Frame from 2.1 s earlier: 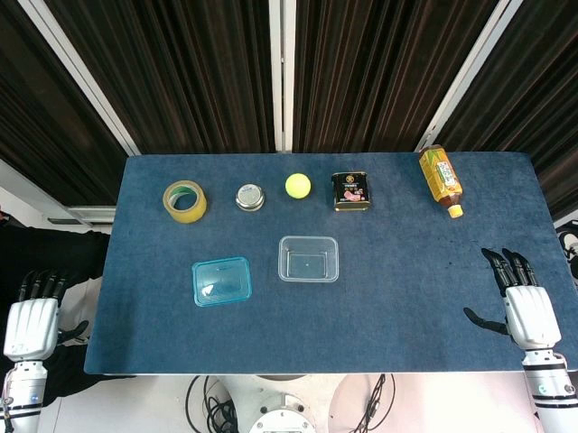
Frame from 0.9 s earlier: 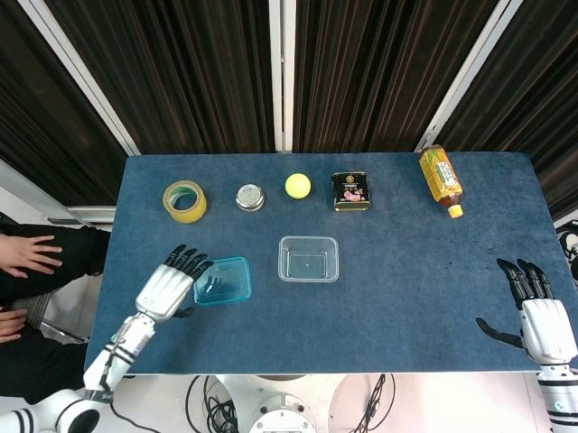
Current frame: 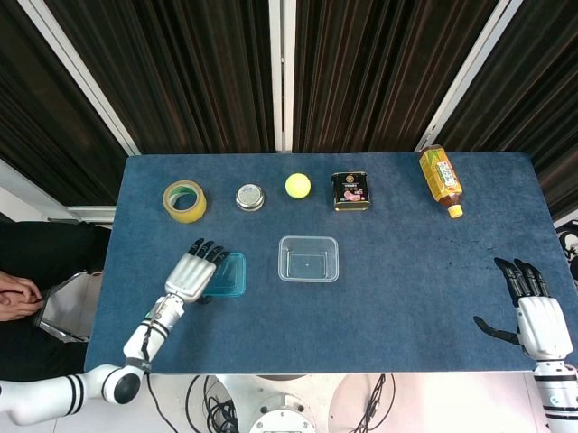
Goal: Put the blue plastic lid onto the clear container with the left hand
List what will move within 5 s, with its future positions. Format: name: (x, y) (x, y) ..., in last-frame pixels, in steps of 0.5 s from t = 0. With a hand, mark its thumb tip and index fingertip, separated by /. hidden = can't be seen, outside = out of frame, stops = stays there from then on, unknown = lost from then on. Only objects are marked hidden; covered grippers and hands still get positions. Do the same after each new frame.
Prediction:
blue plastic lid: (218, 274) (213, 269) (213, 270) (213, 269) (214, 264) (241, 258) (287, 263) (306, 262) (307, 258) (297, 247) (308, 253)
left robot hand: (209, 300)/(228, 253) (201, 293)/(222, 240) (203, 296)/(222, 244) (202, 294)/(219, 246) (202, 289)/(220, 240) (227, 284)/(248, 232) (271, 288)/(295, 236) (295, 286)/(316, 236) (297, 281)/(319, 234) (285, 269)/(304, 222) (303, 270)/(323, 230)
right robot hand: (473, 317)/(494, 258) (473, 318)/(494, 260) (478, 319)/(500, 261) (479, 319)/(501, 262) (478, 319)/(500, 262) (482, 319)/(506, 261) (490, 319)/(513, 262) (493, 321)/(518, 263) (495, 324)/(521, 266) (493, 325)/(520, 266) (498, 327)/(526, 268)
person's left hand: (25, 299)/(38, 299) (29, 285)/(42, 300) (26, 280)/(37, 298) (14, 268)/(12, 294) (6, 261)/(6, 291) stops
person's right hand: (11, 300)/(42, 303) (25, 287)/(52, 299) (22, 283)/(46, 285) (4, 275)/(20, 271) outside outside outside outside outside outside outside

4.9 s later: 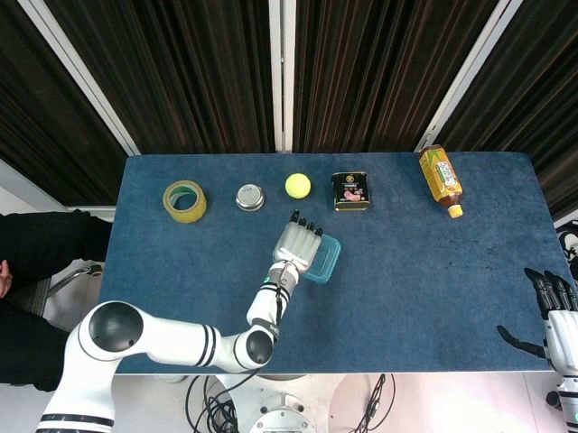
left robot hand: (302, 271)/(322, 230) (311, 267)/(328, 232) (309, 269)/(327, 235) (301, 274)/(321, 239) (280, 289)/(306, 249) (274, 293)/(298, 253) (275, 295)/(299, 255) (293, 303)/(319, 267) (301, 306)/(326, 272) (282, 292)/(308, 248) (193, 261)/(197, 211)
right robot hand: (498, 327)/(525, 268) (501, 327)/(530, 269) (501, 327)/(529, 270) (500, 327)/(528, 269) (496, 326)/(523, 267) (494, 326)/(521, 267) (493, 326)/(519, 267) (494, 326)/(521, 268) (493, 326)/(520, 267) (495, 323)/(521, 265) (489, 315)/(512, 256)

